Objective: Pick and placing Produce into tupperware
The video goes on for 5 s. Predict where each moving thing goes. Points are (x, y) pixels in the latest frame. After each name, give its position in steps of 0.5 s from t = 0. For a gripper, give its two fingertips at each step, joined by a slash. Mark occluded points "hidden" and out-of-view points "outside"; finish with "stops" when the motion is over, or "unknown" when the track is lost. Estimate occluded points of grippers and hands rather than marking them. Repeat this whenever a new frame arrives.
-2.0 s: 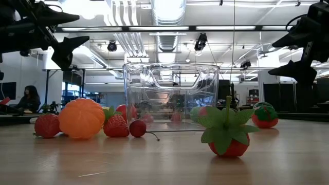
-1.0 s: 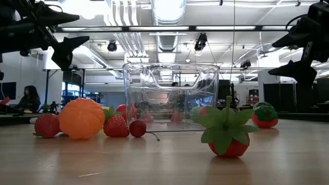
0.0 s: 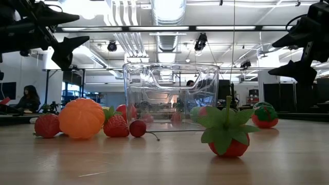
robot's right gripper: (273, 49)/(269, 74) (273, 49)/(269, 74) (273, 49)/(269, 74) (273, 49)/(269, 74) (273, 49)/(269, 74) (273, 49)/(269, 74) (273, 49)/(269, 74) (273, 49)/(269, 74) (273, 49)/(269, 74) (273, 49)/(269, 74) (260, 47)/(269, 65)

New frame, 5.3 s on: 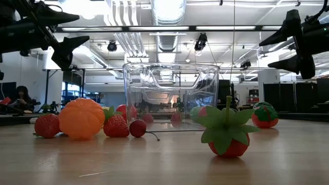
robot's left gripper: (88, 41)/(80, 23) (88, 41)/(81, 24) (88, 32)/(84, 16) (88, 30)/(84, 13) (88, 30)/(84, 13) (89, 32)/(85, 15) (90, 33)/(86, 16) (91, 35)/(87, 19) stops
robot's right gripper: (259, 46)/(268, 64) outside/(254, 20) (235, 21)/(247, 40) (237, 66)/(257, 72) (229, 67)/(248, 72) (228, 73)/(246, 73) (250, 96)/(270, 92) (252, 96)/(268, 91) (249, 99)/(268, 96) (254, 107)/(273, 105) (252, 113)/(269, 111)

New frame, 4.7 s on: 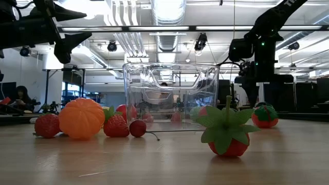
green toy watermelon: (263, 112) (263, 112) (251, 99) (239, 85) (218, 86) (190, 97) (163, 108) (165, 111) (169, 111) stops
robot's left gripper: (91, 37)/(88, 20) (91, 37)/(88, 20) (91, 37)/(88, 20) (91, 37)/(88, 20) (92, 37)/(89, 21) (93, 40)/(90, 24) (92, 42)/(91, 27) (87, 6)/outside (102, 49)/(107, 41) (106, 77)/(111, 71) (100, 93)/(99, 90)
robot's right gripper: (252, 107)/(270, 106) (254, 117)/(271, 114) (256, 117)/(269, 115) (243, 104)/(257, 106) (192, 58)/(203, 69) (161, 68)/(177, 81) (159, 50)/(175, 60) (169, 49)/(184, 57) (174, 54)/(188, 61) (176, 56)/(189, 61) (183, 58)/(194, 63)

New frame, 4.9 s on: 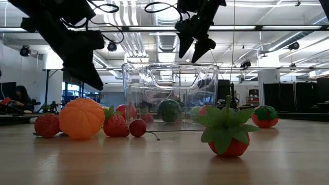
robot's left gripper: (101, 89)/(101, 85) (107, 102)/(108, 100) (99, 115)/(102, 112) (95, 107)/(98, 104) (91, 105)/(84, 107) (109, 78)/(106, 82) (119, 67)/(121, 71) (102, 80)/(108, 83) (70, 98)/(88, 95) (62, 112)/(80, 112) (65, 118)/(85, 118)
robot's right gripper: (181, 58)/(192, 63) (185, 58)/(194, 61) (185, 58)/(195, 61) (182, 57)/(192, 60) (182, 57)/(192, 61) (182, 57)/(193, 61) (183, 58)/(194, 62) (183, 58)/(194, 62) (183, 58)/(194, 62) (184, 60)/(194, 63) (186, 64)/(196, 67)

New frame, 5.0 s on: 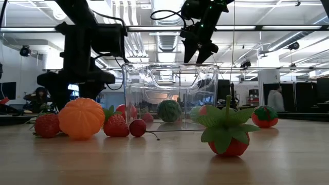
yellow toy lemon: hidden hidden hidden hidden (142, 67) (155, 75) (146, 89) (152, 114) (139, 114) (132, 114) (132, 114)
clear plastic container: (170, 97) (170, 97) (170, 97) (170, 97) (170, 97) (170, 97) (170, 97) (163, 97) (159, 97) stops
robot's left gripper: (65, 118)/(85, 118) (62, 121)/(81, 121) (65, 121)/(78, 121) (108, 79)/(116, 76) (147, 68)/(150, 67) (155, 81)/(159, 76) (147, 94)/(154, 84) (146, 93)/(157, 79) (143, 73)/(141, 69) (142, 45)/(141, 43) (123, 8)/outside
robot's right gripper: (186, 64)/(196, 67) (186, 64)/(196, 67) (184, 63)/(195, 66) (184, 55)/(195, 59) (194, 44)/(205, 47) (203, 49)/(213, 50) (208, 55)/(219, 55) (211, 52)/(223, 54) (227, 70)/(244, 73) (246, 88)/(273, 91) (246, 107)/(278, 111)

